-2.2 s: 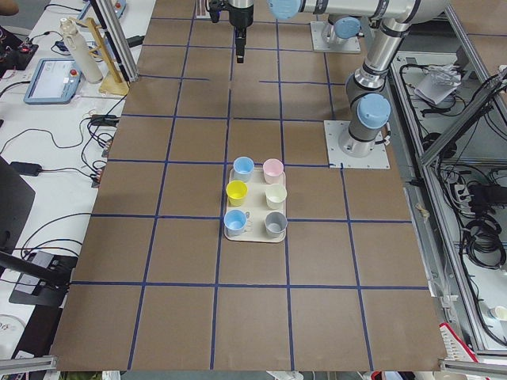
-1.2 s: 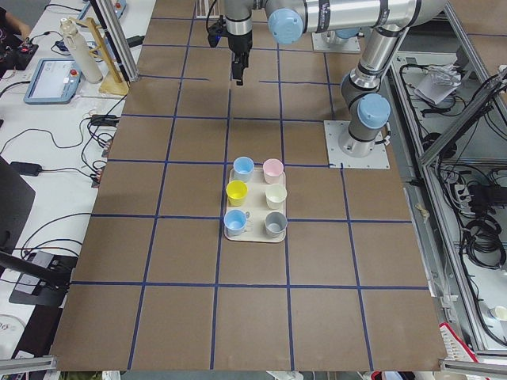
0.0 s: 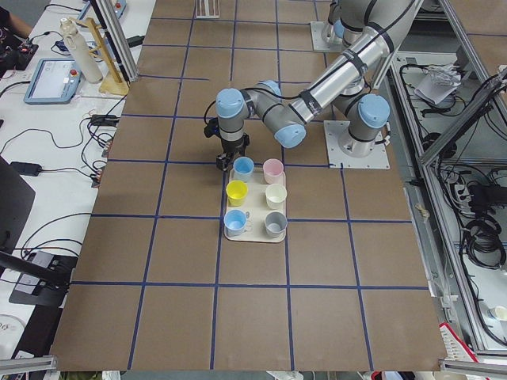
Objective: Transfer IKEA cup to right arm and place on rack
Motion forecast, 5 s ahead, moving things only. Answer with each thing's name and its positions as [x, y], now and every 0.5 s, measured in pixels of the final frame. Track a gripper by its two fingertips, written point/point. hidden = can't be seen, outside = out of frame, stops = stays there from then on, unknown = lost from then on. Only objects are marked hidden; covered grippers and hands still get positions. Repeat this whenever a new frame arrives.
light blue cup: [243, 169] [243, 169] [243, 169] [244, 167] [244, 165] [246, 142] [248, 102] [253, 69] [258, 36] [261, 14] [263, 7]
robot's left gripper: [227, 172]/[242, 156] [226, 178]/[240, 163] [229, 181]/[242, 166] [233, 179]/[239, 171] [238, 173]/[239, 172] [236, 158]/[237, 158] [244, 110]/[245, 109] [255, 62]/[255, 61] [260, 33]/[260, 32] [259, 22]/[259, 21] [261, 14]/[261, 13]

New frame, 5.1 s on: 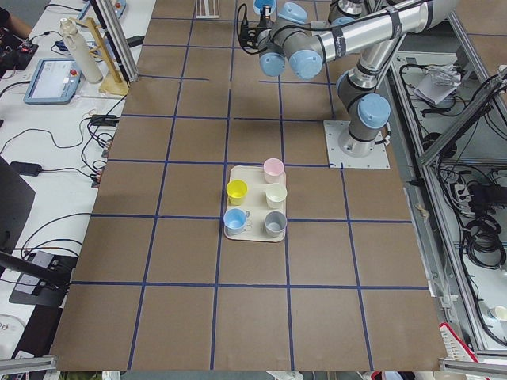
robot's left gripper: [262, 13]/[262, 12] [262, 3]/[263, 2] [263, 1]/[263, 0] outside outside outside outside outside [262, 12]/outside [261, 17]/outside [258, 45]/[258, 20]
robot's right gripper: outside outside/[258, 2] outside/[262, 3] outside outside outside outside outside outside outside outside

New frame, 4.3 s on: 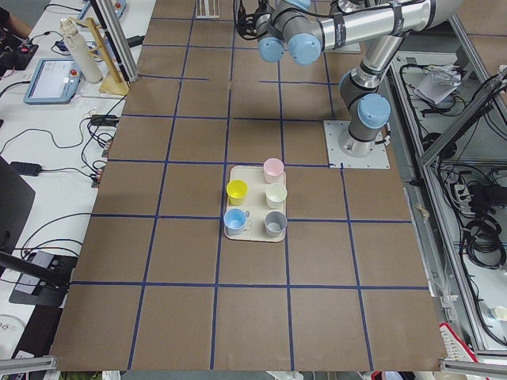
robot's left gripper: [261, 12]/outside [260, 32]/[259, 7] [252, 64]/[254, 41] [244, 77]/[248, 59] [237, 67]/[243, 52] [239, 66]/[245, 52] [237, 70]/[241, 55] [238, 72]/[242, 57] [241, 68]/[245, 52] [246, 68]/[249, 52] [247, 68]/[249, 53]

